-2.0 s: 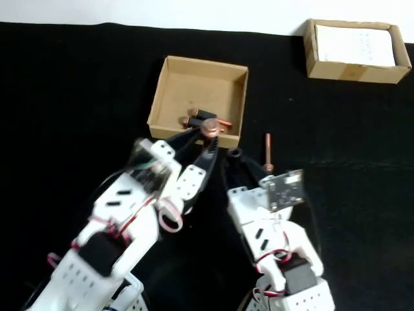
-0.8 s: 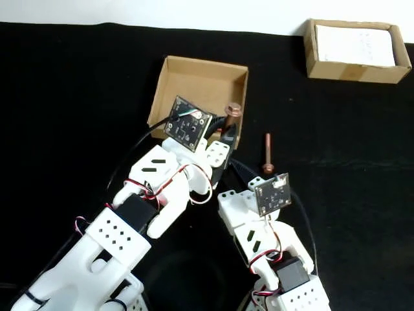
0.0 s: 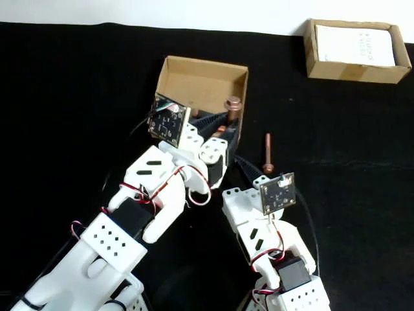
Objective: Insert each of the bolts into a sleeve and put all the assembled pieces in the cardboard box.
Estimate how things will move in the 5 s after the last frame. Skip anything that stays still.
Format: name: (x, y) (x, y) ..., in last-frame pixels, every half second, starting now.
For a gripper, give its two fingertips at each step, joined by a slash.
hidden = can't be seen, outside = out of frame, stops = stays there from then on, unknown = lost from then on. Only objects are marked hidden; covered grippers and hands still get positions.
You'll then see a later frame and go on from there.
copper bolt: (232, 115) (230, 117) (232, 126) (233, 137) (237, 146) (248, 150) hidden hidden hidden (230, 111) (229, 111)
black sleeve: hidden hidden hidden hidden hidden (248, 152) hidden hidden hidden (232, 105) (232, 105)
left gripper: (228, 115)/(236, 121) (226, 117)/(234, 122) (229, 127)/(237, 132) (230, 137)/(240, 141) (221, 151)/(232, 156) (193, 169)/(205, 176) (132, 180)/(143, 181) (83, 189)/(93, 186) (87, 193)/(96, 190) (84, 193)/(93, 190) (54, 207)/(62, 202)
right gripper: (221, 161)/(235, 157) (221, 161)/(235, 157) (226, 159)/(240, 155) (229, 157)/(244, 153) (232, 156)/(247, 153) (238, 149)/(254, 145) (234, 124)/(249, 119) (229, 106)/(242, 99) (219, 118)/(227, 105) (187, 151)/(198, 135) (165, 177)/(176, 160)

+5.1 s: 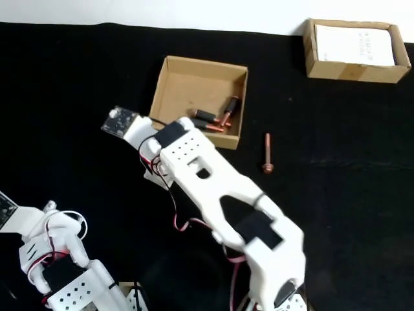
copper bolt: (268, 154) (268, 154) (268, 154) (268, 154) (268, 154) (268, 154) (268, 154) (268, 154) hidden hidden (283, 152)
left gripper: (44, 211)/(52, 206) (45, 211)/(54, 205) (48, 209)/(56, 203) (61, 203)/(70, 198) (113, 189)/(125, 190) (129, 181)/(152, 179) (180, 163)/(204, 165) (224, 150)/(246, 156) (249, 148)/(269, 158) (273, 147)/(292, 157) (288, 141)/(308, 149)
right gripper: (163, 181)/(173, 163) (162, 181)/(168, 168) (168, 165)/(176, 152) (278, 107)/(295, 104) (329, 176)/(344, 175) outside outside outside outside outside outside

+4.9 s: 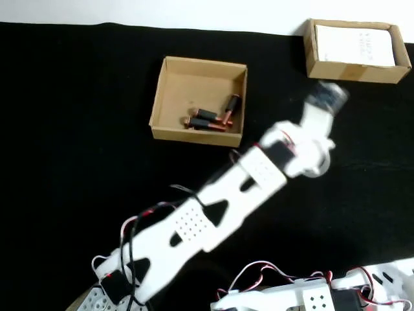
copper bolt: hidden hidden (305, 135) (306, 127) hidden hidden (307, 125) stops
left gripper: (296, 144)/(315, 154) (276, 145)/(294, 154) (286, 140)/(302, 150) (297, 130)/(313, 140) (292, 129)/(301, 145) (289, 123)/(292, 143) (295, 118)/(295, 138) (302, 120)/(298, 136) (296, 118)/(293, 133) (290, 100)/(292, 116) (270, 98)/(277, 113)
right gripper: outside outside outside outside outside outside (402, 251)/(410, 262) (402, 251)/(410, 262) (390, 241)/(399, 251) (359, 221)/(371, 228) (329, 212)/(342, 216)

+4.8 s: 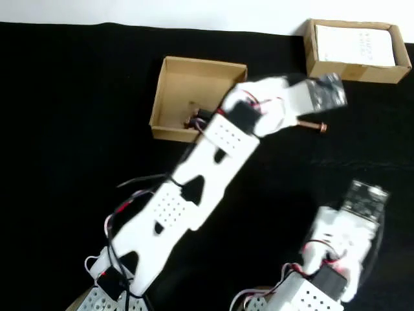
left gripper: (290, 84)/(295, 101) (241, 119)/(250, 131) (191, 155)/(204, 161) (152, 183)/(167, 186) (136, 191)/(149, 192) (131, 192)/(144, 191) (128, 191)/(141, 190) (122, 190)/(136, 188) stops
right gripper: (336, 207)/(350, 213) (317, 219)/(331, 222) (298, 231)/(311, 231) (284, 239)/(298, 237) (281, 233)/(300, 230) (295, 194)/(322, 191) (308, 149)/(332, 143) (310, 123)/(329, 110) (295, 134)/(311, 119) (301, 132)/(312, 121) (312, 122)/(324, 113)

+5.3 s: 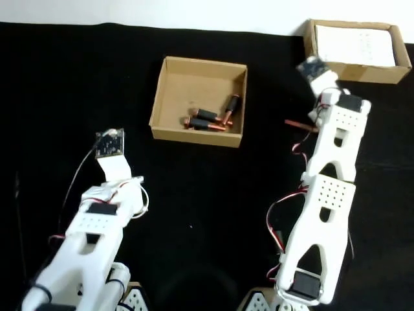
copper bolt: (305, 127) (295, 144) (292, 147) (290, 148) (290, 148) (284, 154) (266, 168) (249, 182) (245, 185) stops
left gripper: (123, 191)/(136, 189) (124, 190)/(138, 189) (124, 190)/(138, 189) (124, 190)/(138, 189) (124, 190)/(138, 189) (125, 187)/(140, 186) (128, 178)/(147, 181) (130, 168)/(153, 176) (201, 146)/(206, 169) (238, 159)/(237, 183) (246, 167)/(240, 188)
right gripper: (319, 128)/(331, 121) (308, 143)/(320, 133) (302, 143)/(315, 132) (297, 140)/(311, 129) (292, 138)/(305, 129) (305, 145)/(315, 136) (350, 153)/(360, 145) (395, 160)/(404, 154) outside outside outside

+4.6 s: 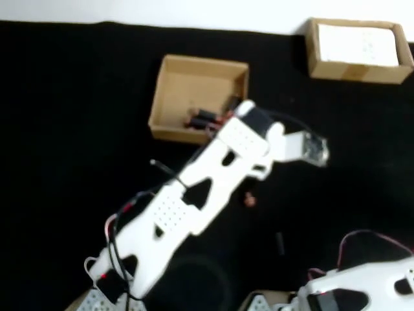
copper bolt: (245, 185) (245, 185) (245, 185) (256, 178) hidden hidden (235, 135) (193, 165) (150, 194) (152, 201) (153, 207)
left gripper: (243, 163)/(241, 187) (246, 167)/(240, 188) (250, 172)/(239, 190) (256, 174)/(252, 181) (253, 161)/(250, 169) (250, 135)/(254, 140) (231, 131)/(240, 134) (188, 161)/(197, 163) (146, 190)/(155, 191) (147, 198)/(156, 198) (148, 204)/(157, 205)
right gripper: outside outside outside outside outside outside (353, 188)/(370, 178) (321, 209)/(341, 201) (289, 229)/(312, 224) (281, 236)/(303, 230) (277, 242)/(295, 236)

